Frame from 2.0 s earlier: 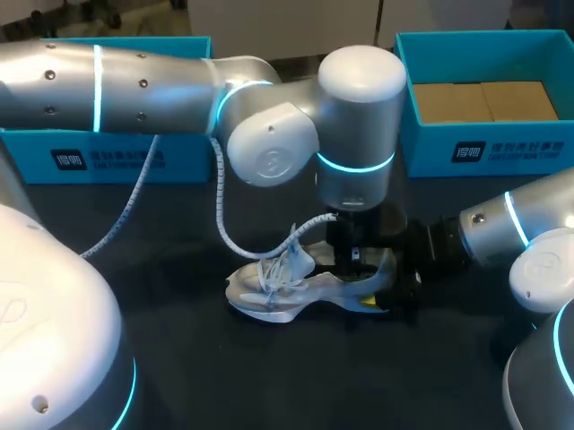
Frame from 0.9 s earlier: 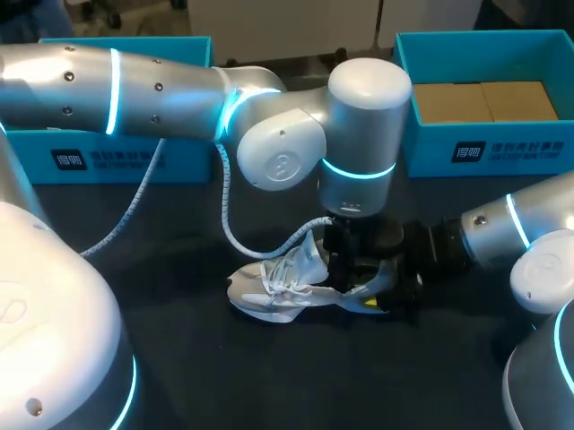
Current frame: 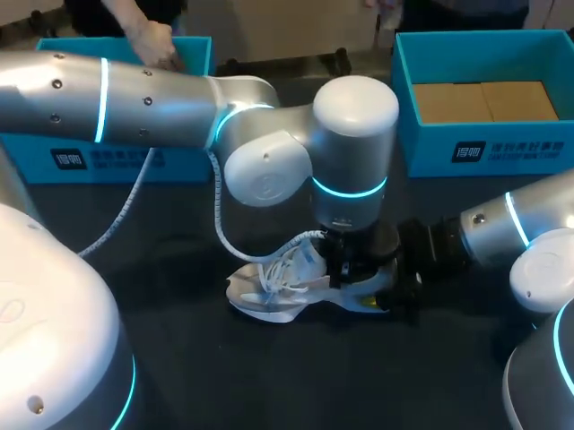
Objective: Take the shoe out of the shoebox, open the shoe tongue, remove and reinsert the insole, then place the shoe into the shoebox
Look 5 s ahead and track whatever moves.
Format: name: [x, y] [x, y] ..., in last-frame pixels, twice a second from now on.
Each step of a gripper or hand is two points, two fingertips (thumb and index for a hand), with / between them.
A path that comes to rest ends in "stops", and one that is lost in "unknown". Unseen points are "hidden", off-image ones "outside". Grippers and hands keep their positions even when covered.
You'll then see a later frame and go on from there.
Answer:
hand on the left: [174, 52]/[178, 72] [176, 36]/[188, 69] [181, 42]/[182, 65] [184, 38]/[179, 62] stops
hand on the right: outside outside [246, 11]/[250, 20] outside outside outside [345, 72]/[352, 86] [335, 90]/[351, 105] outside outside outside
robot's left gripper: [336, 284]/[336, 285] [336, 275]/[336, 276] [344, 258]/[344, 260] [359, 248]/[359, 250] [364, 246]/[364, 250] [361, 234]/[360, 253] [350, 232]/[348, 254] [358, 230]/[354, 258] [359, 233]/[355, 257] [362, 234]/[361, 259] [362, 236]/[362, 262]

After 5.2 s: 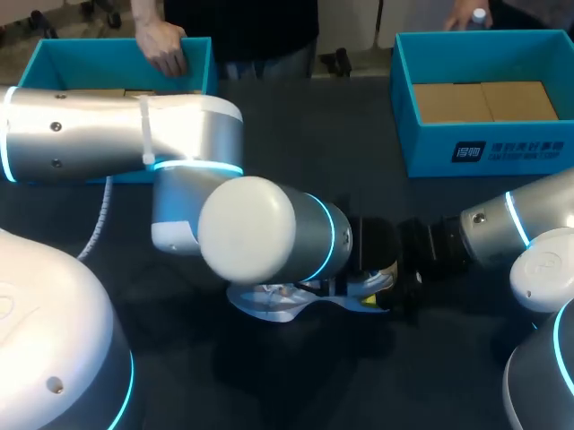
blue and black insole: [317, 275] [317, 274] [323, 265] [336, 243] [352, 218] [360, 188] [362, 155] [356, 134] [340, 131] [338, 123] [341, 104]
hand on the left: [185, 33]/[183, 73] [185, 33]/[183, 73] [185, 33]/[184, 73] [185, 33]/[184, 73] [184, 32]/[183, 73] [183, 34]/[183, 72] [183, 36]/[183, 72] [182, 38]/[183, 72] outside [184, 31]/[177, 43] outside
robot's left gripper: [362, 236]/[362, 261] [362, 239]/[362, 248] [361, 231]/[361, 234] [369, 194]/[370, 196] [383, 183]/[383, 185] [394, 160]/[394, 162] [394, 121]/[394, 123] [380, 93]/[380, 95] [351, 97]/[351, 99] [348, 96]/[347, 97] [350, 51]/[349, 51]

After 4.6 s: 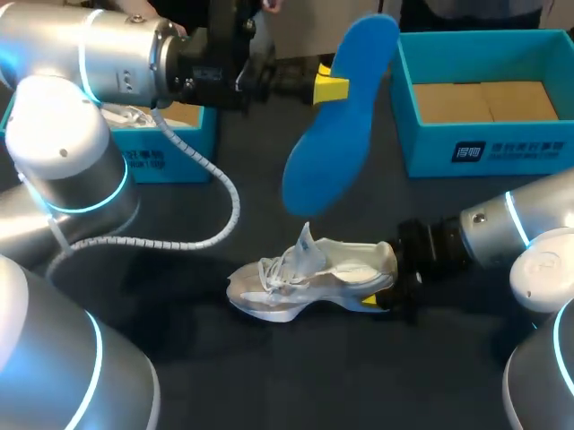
blue and black insole: [339, 121] [342, 100] [341, 92] [348, 93] [347, 97] stops
robot's left gripper: [348, 87]/[348, 88] [351, 45]/[351, 46] [356, 31]/[356, 30] [365, 27]/[364, 26] [364, 35]/[364, 34] stops
robot's right gripper: [361, 302]/[359, 267] [361, 302]/[359, 267] [361, 302]/[359, 267] [361, 302]/[359, 267] [361, 302]/[359, 267] [361, 302]/[359, 267] [363, 299]/[363, 260] [366, 290]/[368, 250] [368, 281]/[373, 242] [368, 280]/[376, 241] [375, 271]/[378, 229]

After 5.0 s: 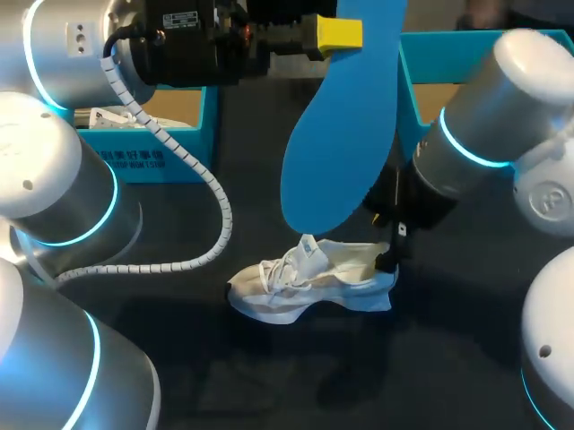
white sneaker: [313, 281] [313, 281] [313, 281] [313, 281] [313, 281] [313, 281] [313, 281] [311, 276] [316, 247] [322, 227] [324, 222]
pink toy: hidden [271, 97] [248, 154] [257, 184] [252, 190] [247, 196] [242, 202] [241, 202] [255, 197] [284, 118] [279, 57]
hand on the left: outside [265, 90]/[257, 107] [248, 146]/[239, 152] [259, 173]/[249, 182] [256, 179]/[247, 187] [253, 185]/[244, 192] [250, 192]/[241, 197] [250, 190]/[241, 199] [260, 186]/[253, 195] [282, 108]/[273, 115] [280, 47]/[272, 56]
robot's right gripper: [375, 271]/[378, 229] [374, 264]/[375, 222] [371, 267]/[371, 227] [368, 266]/[371, 226] [354, 262]/[355, 223] [349, 273]/[352, 237] [352, 266]/[353, 257] [353, 263]/[353, 261] [360, 250]/[361, 248] [363, 243]/[365, 242] [362, 244]/[364, 243]

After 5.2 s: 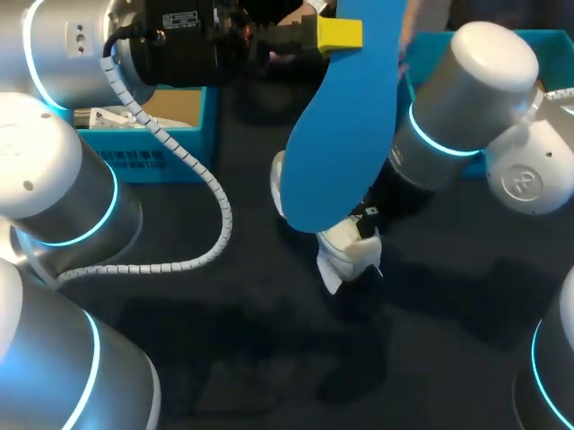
white sneaker: [326, 219] [337, 222] [339, 233] [340, 241] stops
pink toy: [276, 54] hidden [268, 101] hidden [315, 11] hidden hidden hidden hidden hidden [274, 35]
hand on the left: outside outside [265, 92]/[256, 104] [281, 43]/[272, 55] [296, 14]/[290, 27] outside outside outside outside outside [267, 28]/[257, 36]
hand on the right: [280, 39]/[283, 51] [275, 24]/[281, 39] outside [300, 21]/[306, 34] [311, 14]/[317, 24] [304, 11]/[310, 20] [278, 14]/[285, 24] [252, 17]/[260, 27] [242, 18]/[249, 29] [246, 19]/[253, 30] [271, 26]/[278, 37]
robot's right gripper: [363, 242]/[365, 242] [372, 255]/[374, 255] [371, 269]/[373, 270] [363, 278]/[365, 278] [344, 274]/[369, 281] [339, 248]/[380, 261] [351, 225]/[382, 241] [354, 223]/[382, 240] [367, 190]/[380, 216] [387, 158]/[388, 193] [393, 153]/[394, 189]

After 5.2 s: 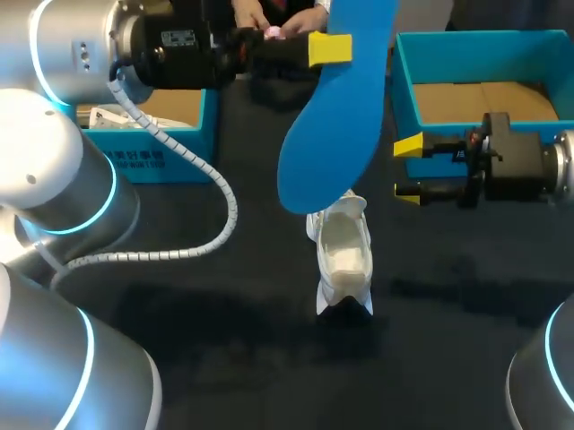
blue and black insole: [339, 97] [327, 93] [328, 103] [323, 119] [310, 143] [308, 156] [304, 174] [307, 189] [320, 198] [334, 201] [342, 201]
pink toy: [274, 35] [294, 41] [293, 21] [281, 7] hidden hidden hidden hidden hidden hidden hidden
hand on the left: [267, 28]/[257, 36] [290, 35]/[280, 44] [285, 18]/[281, 33] [269, 11]/[269, 22] outside [109, 25]/[97, 32] [108, 23]/[98, 31] outside outside outside outside
hand on the right: [282, 30]/[288, 39] [303, 37]/[308, 46] [303, 19]/[303, 33] [291, 12]/[290, 26] outside outside outside outside outside outside [348, 12]/[361, 24]
robot's left gripper: [352, 47]/[352, 47] [331, 67]/[331, 69] [326, 91]/[325, 94] [324, 110]/[323, 113] [305, 144]/[304, 147] [301, 165]/[301, 166] [302, 184]/[302, 185] [305, 199]/[304, 200] [322, 212]/[322, 212] [336, 215]/[336, 216] [344, 213]/[343, 214]
robot's right gripper: [394, 154]/[395, 190] [394, 154]/[395, 190] [394, 153]/[395, 189] [394, 154]/[395, 190] [394, 153]/[395, 189] [393, 153]/[394, 189] [394, 153]/[395, 189] [394, 153]/[395, 189] [378, 154]/[381, 190] [348, 163]/[352, 195] [344, 177]/[345, 188]

